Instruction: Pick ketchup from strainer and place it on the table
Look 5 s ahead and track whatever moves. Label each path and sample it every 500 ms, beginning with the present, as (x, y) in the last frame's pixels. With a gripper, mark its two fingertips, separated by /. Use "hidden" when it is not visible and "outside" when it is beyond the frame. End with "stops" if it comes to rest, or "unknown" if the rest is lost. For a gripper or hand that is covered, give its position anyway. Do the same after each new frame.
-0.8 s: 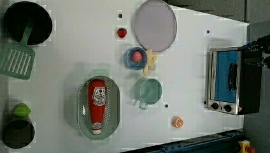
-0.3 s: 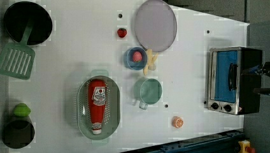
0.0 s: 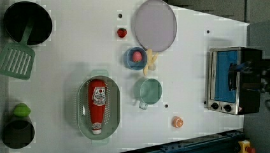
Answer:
red ketchup bottle: (97, 104) (97, 104) (97, 104) (97, 104) (97, 105) (97, 106) (101, 109) (122, 104) (157, 86) (192, 68) (195, 73)
robot gripper: (229, 69)/(241, 86) (159, 92)/(164, 101) (113, 100)/(116, 105) (99, 93)/(100, 98) (92, 91)/(93, 95) (88, 91)/(89, 95) (94, 93)/(95, 97) (117, 86)/(119, 91) (153, 69)/(158, 75) (189, 52)/(197, 59) (193, 58)/(201, 66)

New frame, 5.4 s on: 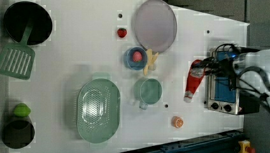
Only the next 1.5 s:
red ketchup bottle: (194, 79) (170, 85) stops
robot gripper: (193, 66)/(201, 73) (172, 72)/(180, 81) (184, 67)/(196, 76) (223, 49)/(235, 64)

